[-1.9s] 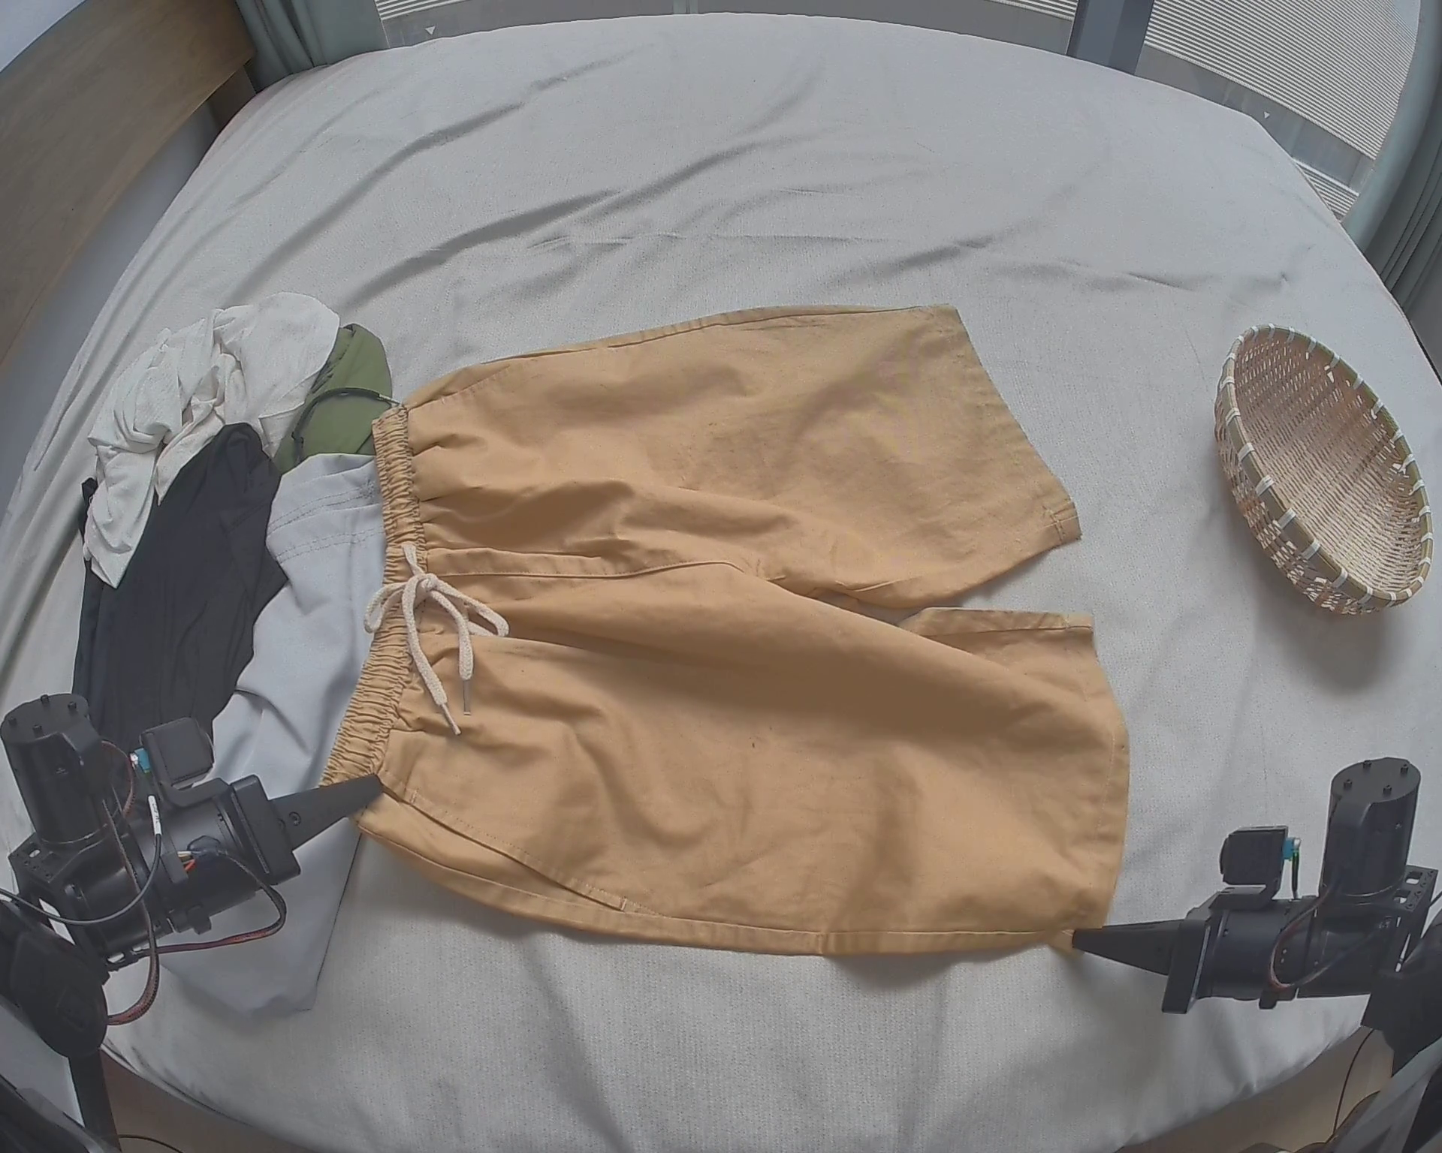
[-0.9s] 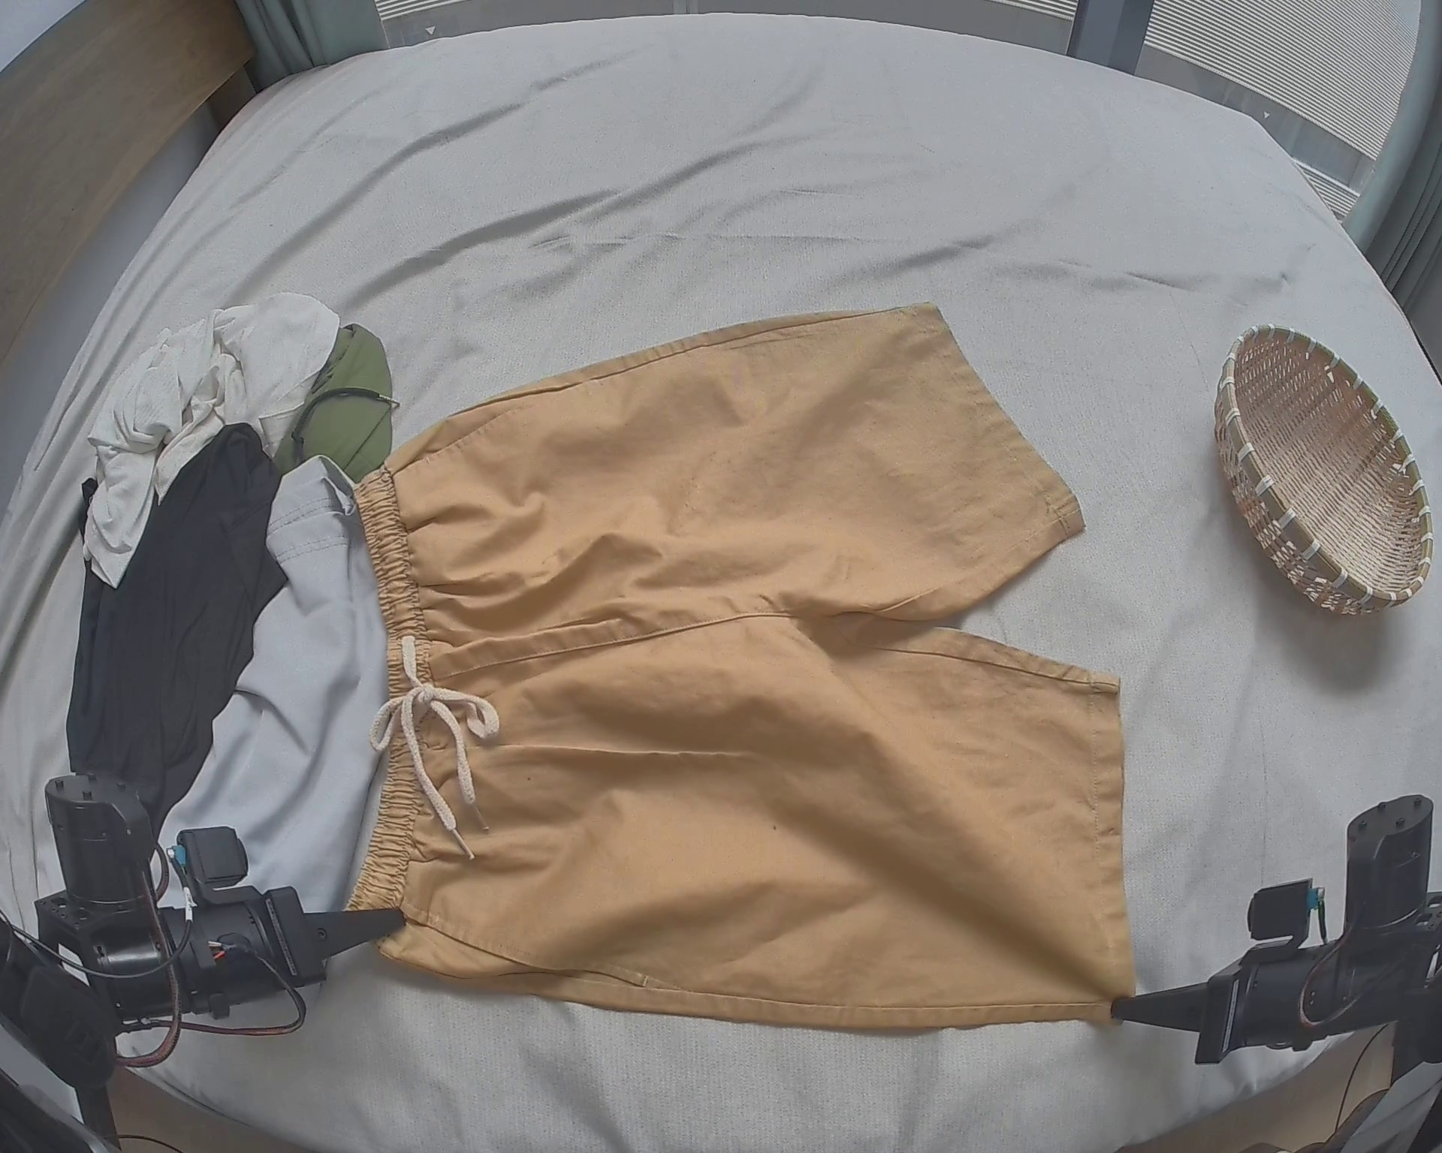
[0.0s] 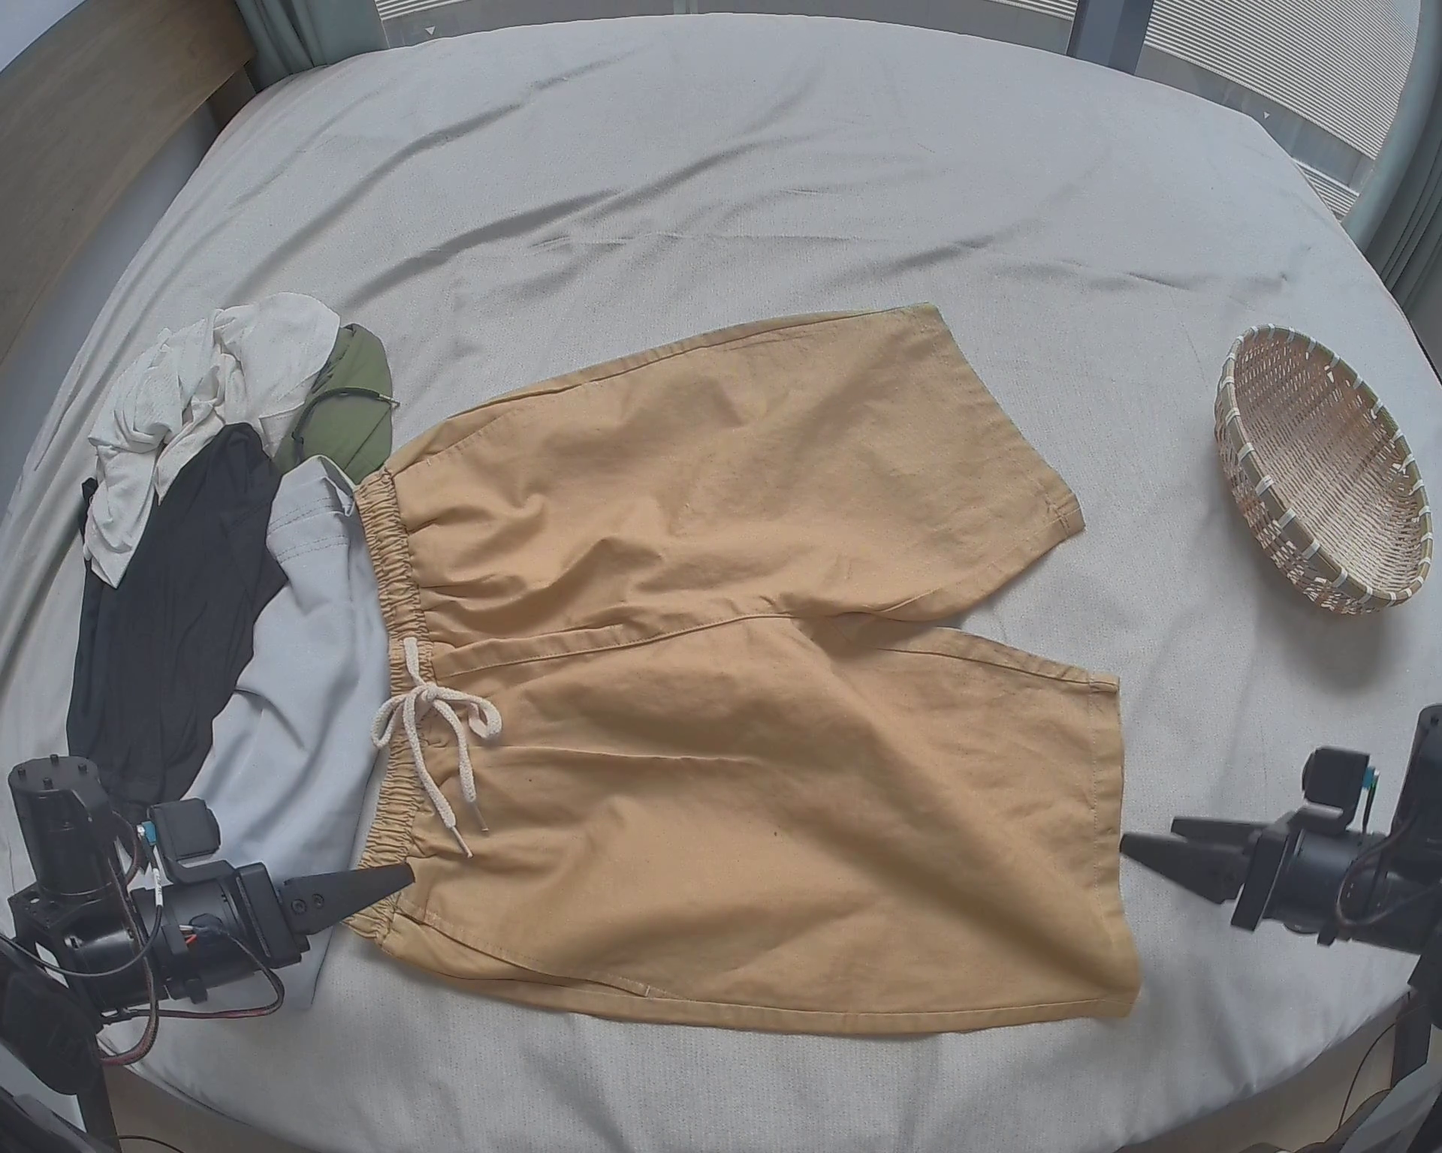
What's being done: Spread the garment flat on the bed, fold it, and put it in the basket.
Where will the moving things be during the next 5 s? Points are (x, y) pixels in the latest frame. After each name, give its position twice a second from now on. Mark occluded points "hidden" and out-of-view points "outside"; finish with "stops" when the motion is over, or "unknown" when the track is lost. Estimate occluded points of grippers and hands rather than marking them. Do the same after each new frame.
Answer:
robot's left gripper: (349, 888) (341, 876) (340, 885) (340, 891) (349, 904) (367, 910) (370, 909) (369, 919) (368, 914) (368, 914) (382, 981)
robot's right gripper: (1186, 824) (1146, 716) (1108, 710) (1107, 686) (1139, 634) (1156, 648) (1180, 724) (1128, 882) (1115, 967) (1119, 968) (1155, 1019)

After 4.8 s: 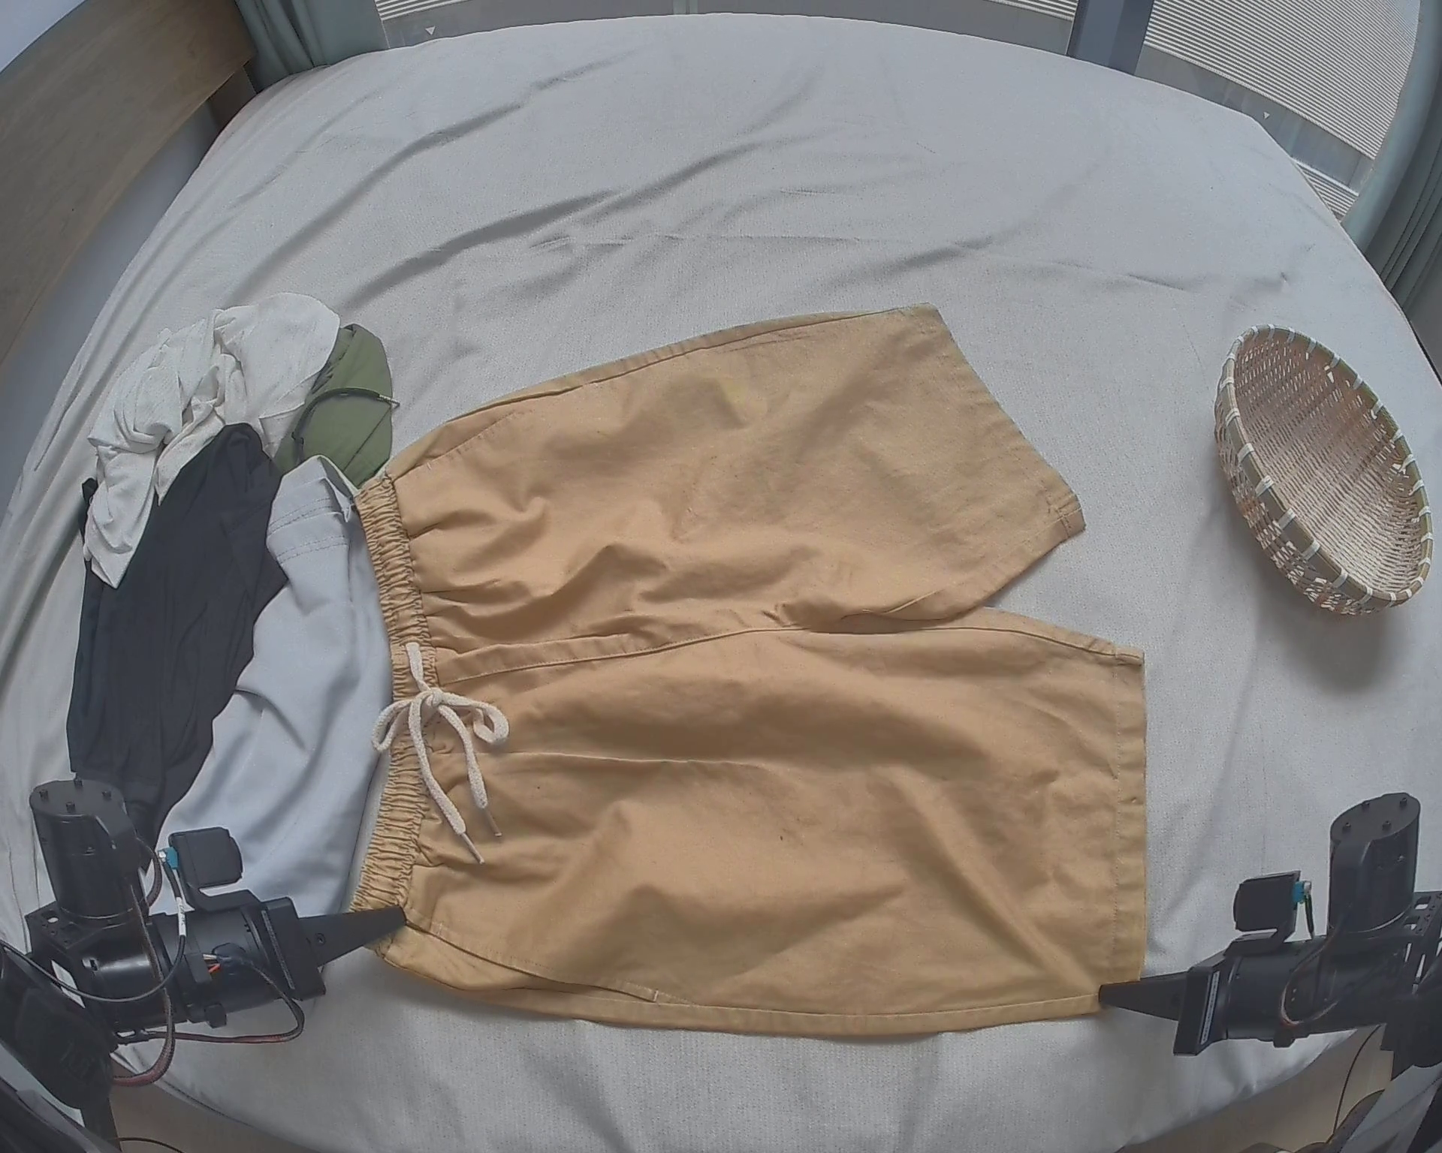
tan drawstring shorts: (746, 689) (756, 725) (765, 736) (769, 625) (757, 564) (743, 551) (725, 547) (719, 554) stops
robot's left gripper: (373, 931) (387, 1026) (367, 958) (294, 756) (268, 667) (279, 663) (291, 648) (304, 653) (303, 616) (285, 645) (277, 687)
robot's right gripper: (1137, 995) (1179, 1044) (1244, 889) (1302, 554) (1208, 375) (1140, 312) (1050, 305) (1009, 310) (1013, 315) (1067, 510) (1101, 611)

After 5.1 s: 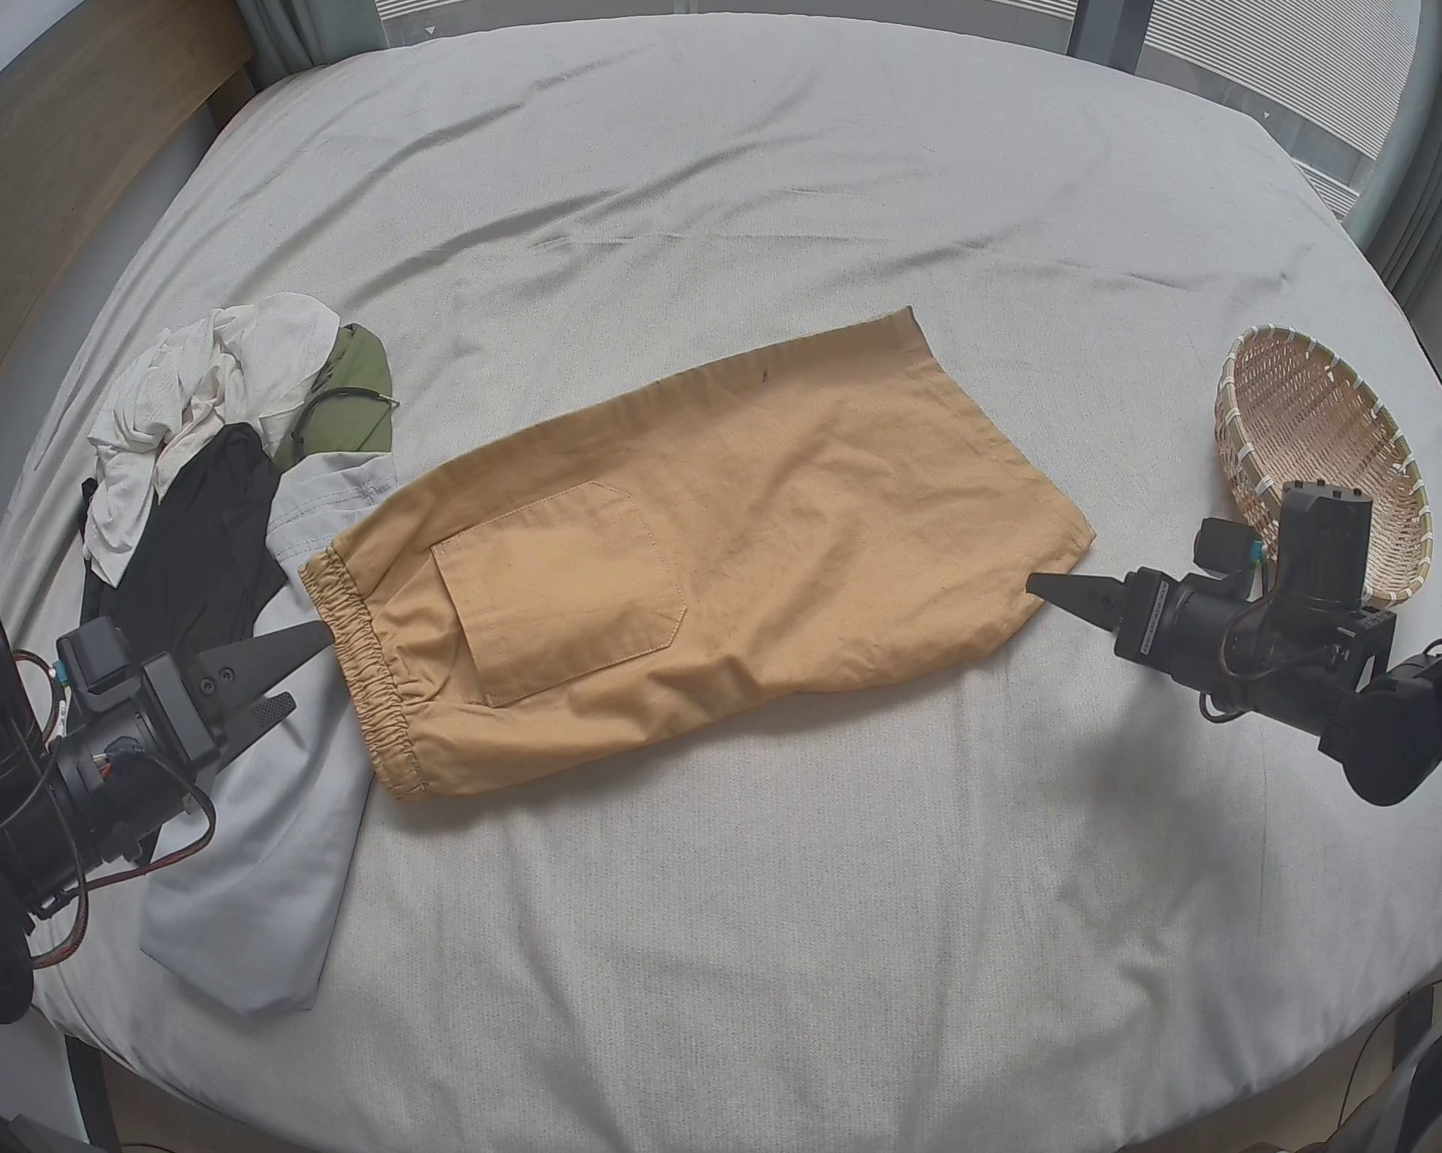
tan drawstring shorts: (712, 561) (712, 561) (742, 568) (772, 576) (834, 599) (863, 615) (861, 617) (862, 619) (818, 648) (720, 689) (638, 718)
robot's left gripper: (276, 688) (275, 687) (281, 706) (319, 758) (370, 764) (435, 731) (539, 706) (575, 695) (523, 730) (370, 791) (291, 773)
robot's right gripper: (1093, 599) (1014, 541) (1010, 520) (1104, 514) (1217, 580) (1248, 595) (1318, 595) (1324, 611) (1320, 627) (1312, 640) (1304, 642)

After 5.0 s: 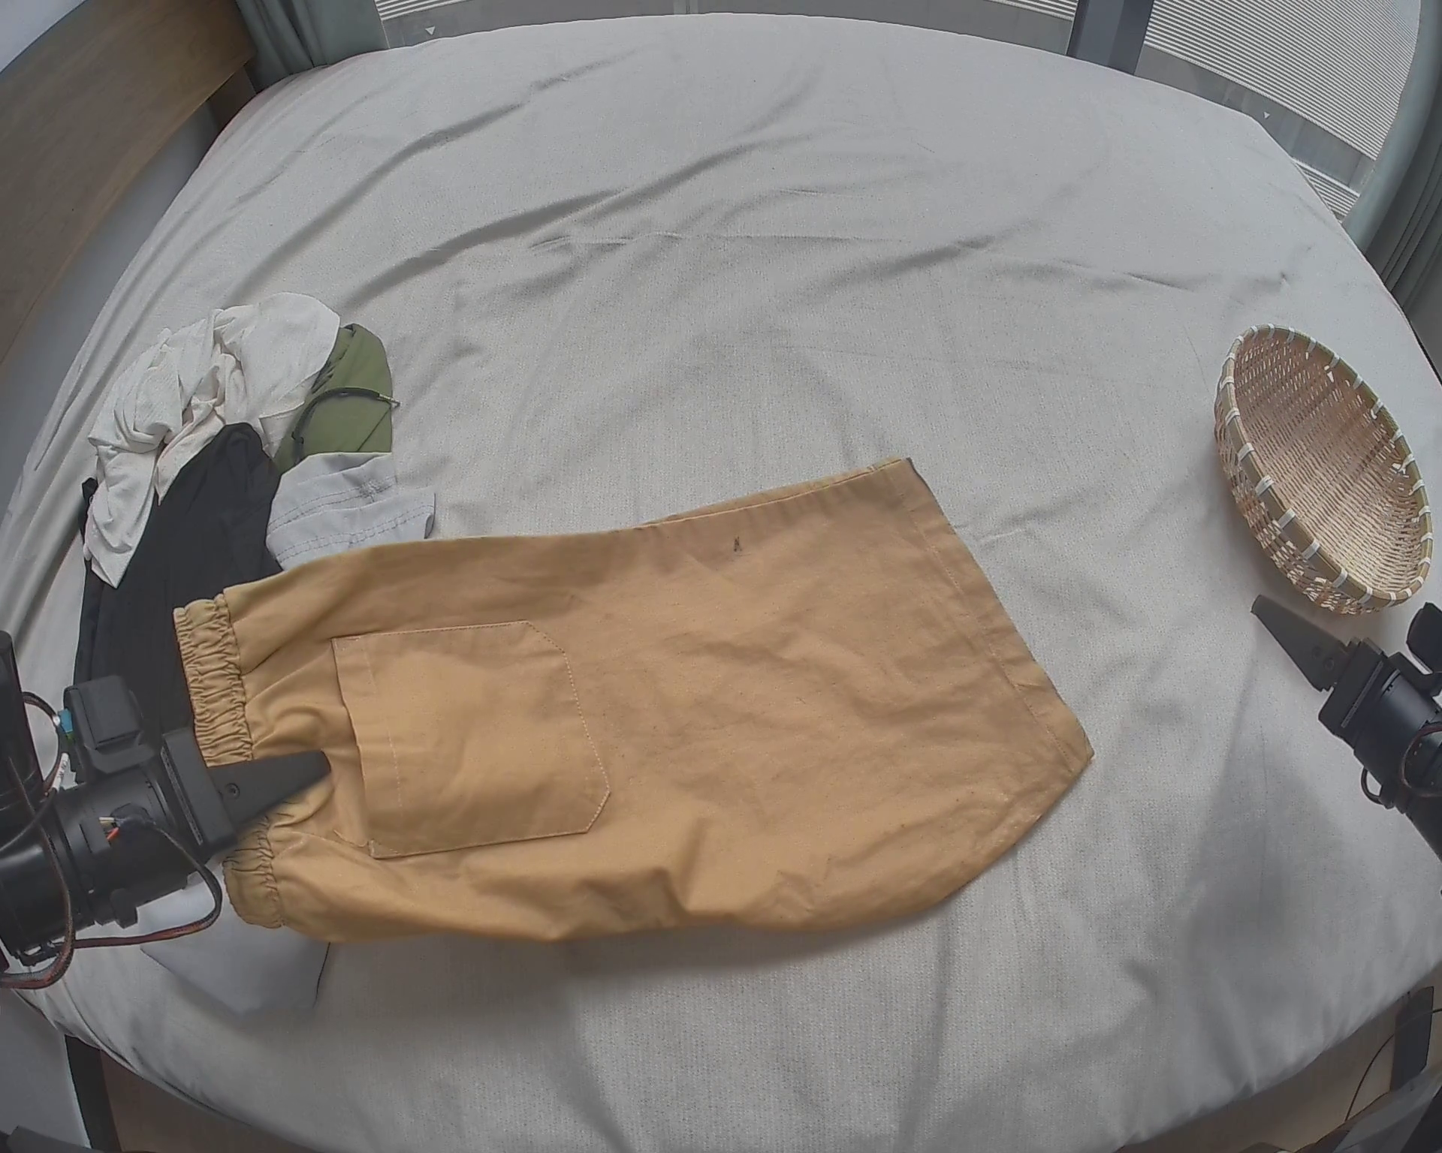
tan drawstring shorts: (638, 718) (674, 707) (789, 687) (843, 685) (849, 694) (852, 700) (852, 700) (852, 700) (852, 700) (852, 700) (879, 683)
robot's left gripper: (291, 773) (402, 682) (674, 643) (861, 625) (921, 640) (903, 653) (708, 696) (524, 733) (465, 783) (432, 828) (423, 863)
robot's right gripper: (1304, 642) (1300, 645) (1295, 649) (1291, 650) (1289, 654) (1261, 667) (1191, 713) (1121, 757) (1053, 766) (1012, 755) (1015, 748)

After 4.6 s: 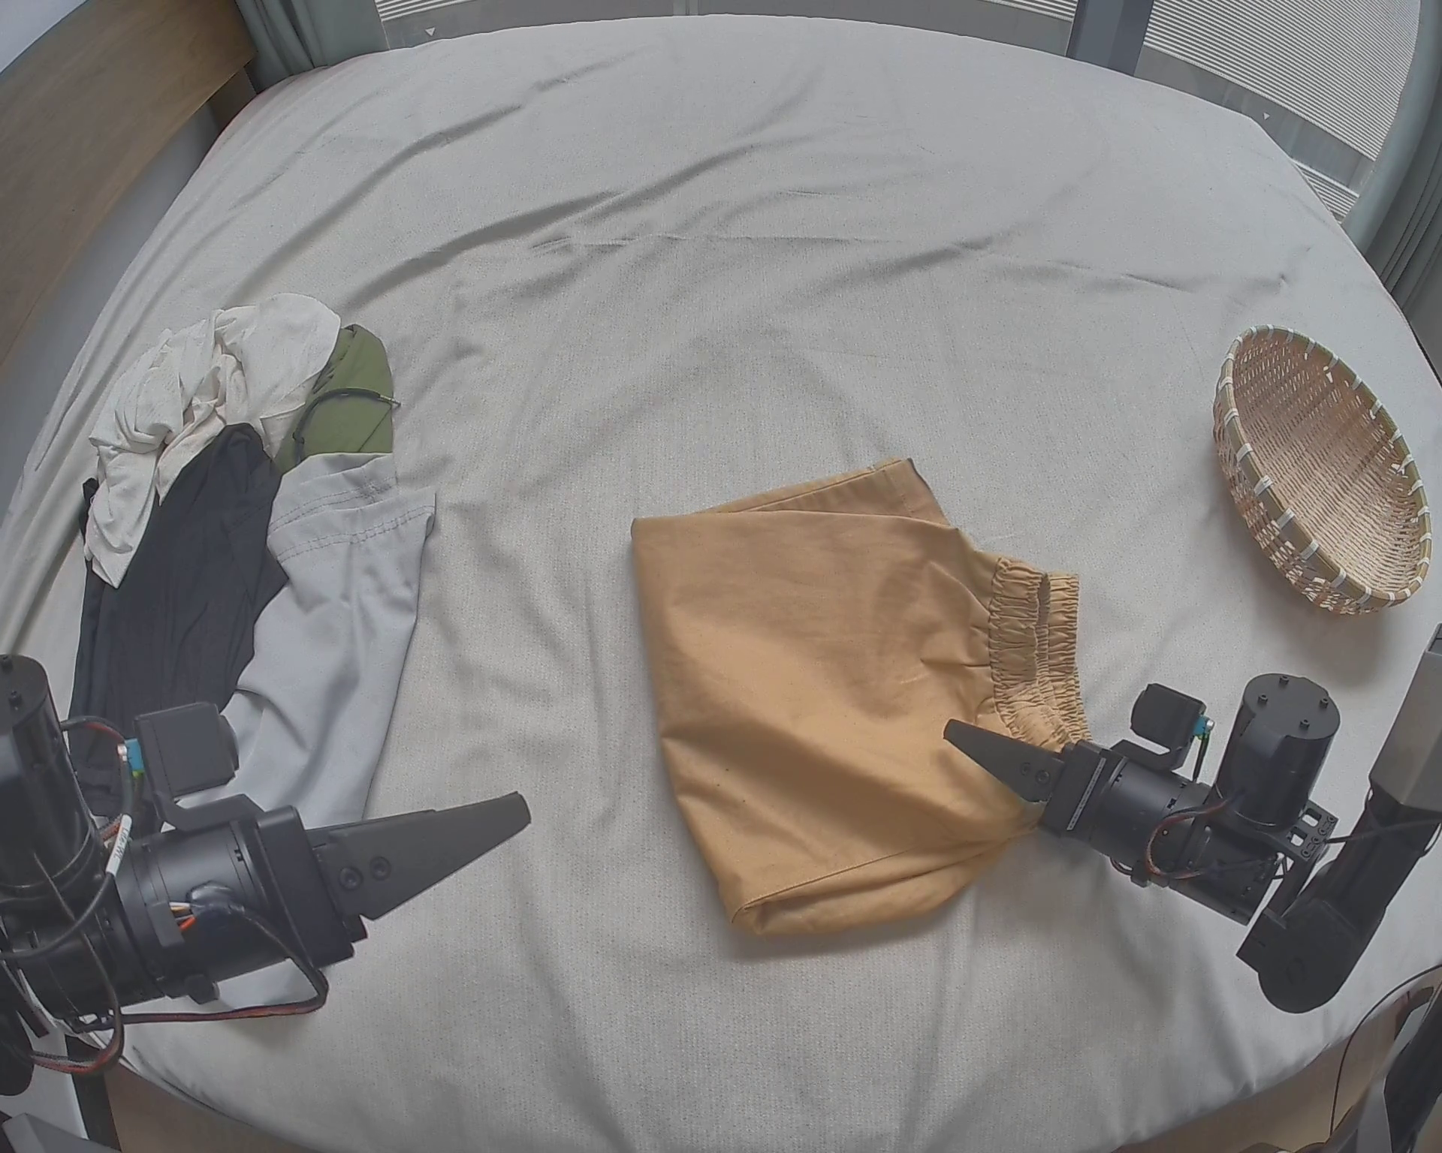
tan drawstring shorts: (852, 700) (886, 679) (921, 657) (983, 586) (1108, 423) (1228, 333) (1324, 309) (1345, 333) (1329, 394) (1331, 441) (1329, 486)
robot's left gripper: (429, 832) (422, 868) (410, 886) (404, 898) (404, 907) (404, 910) (404, 916) (404, 917) (400, 923) (392, 922) (321, 932)
robot's right gripper: (1012, 749) (1026, 748) (1083, 684) (1124, 524) (1240, 310) (1338, 236) (1400, 235) (1407, 274) (1407, 396) (1409, 492) (1437, 541)

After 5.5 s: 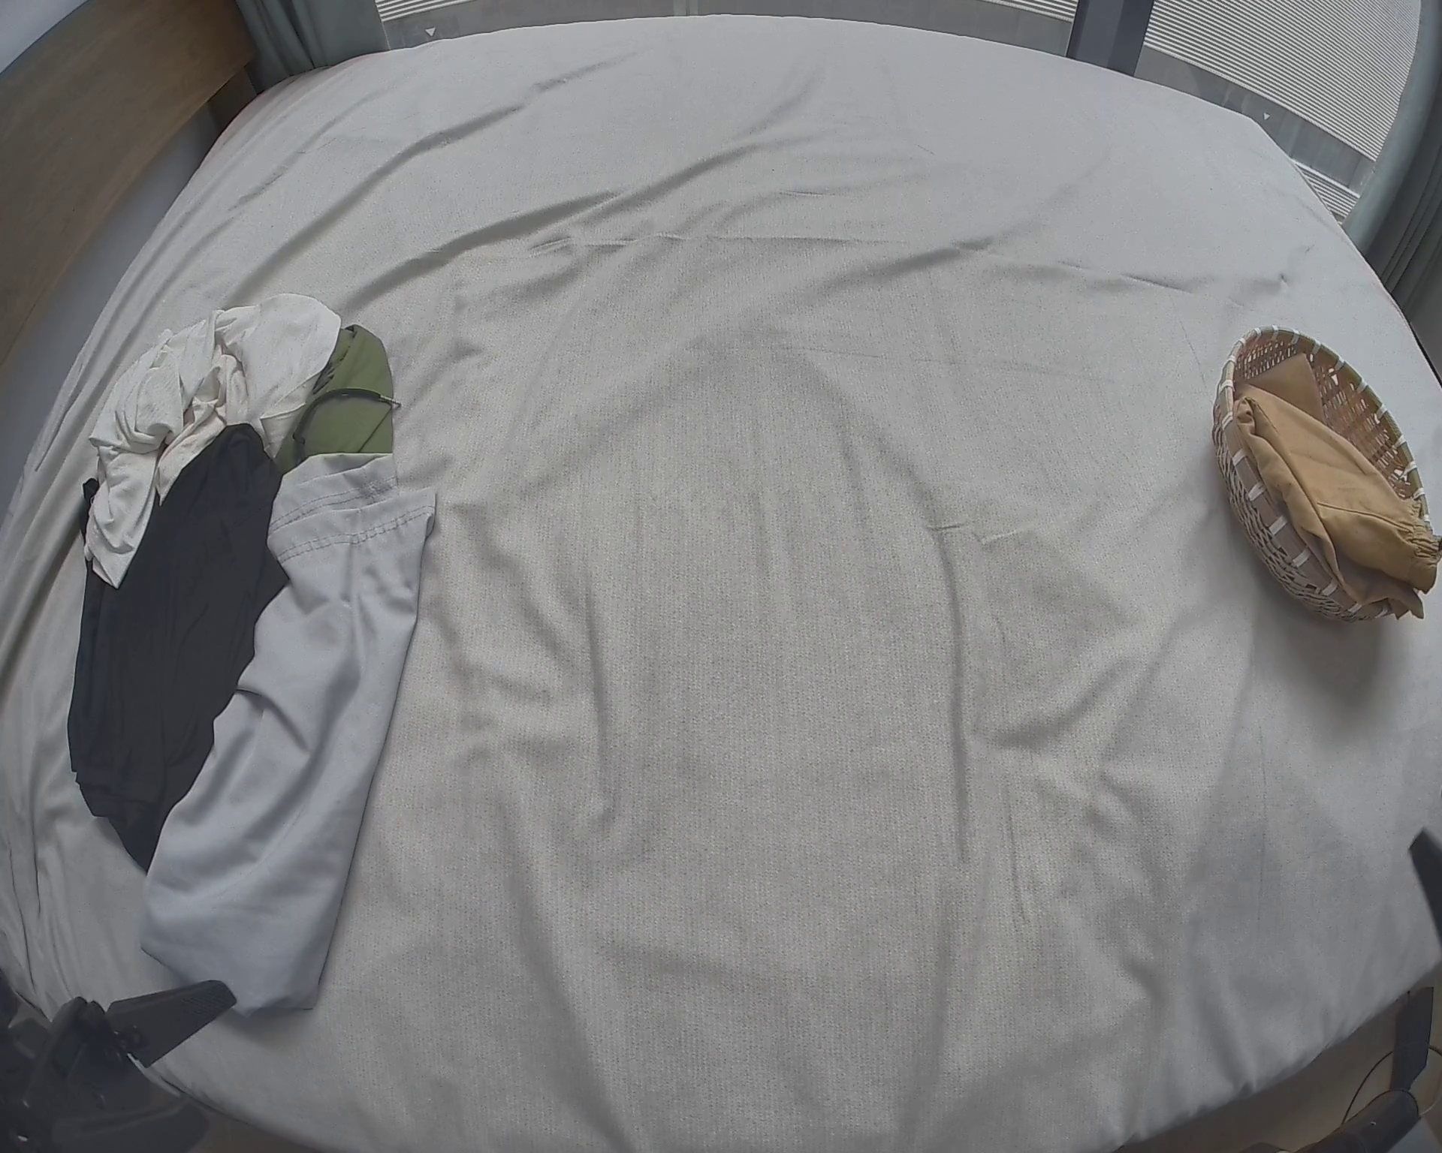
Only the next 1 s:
robot's left gripper: (173, 1059) (142, 1043) (93, 1000)
robot's right gripper: outside (1416, 947) (1416, 948)

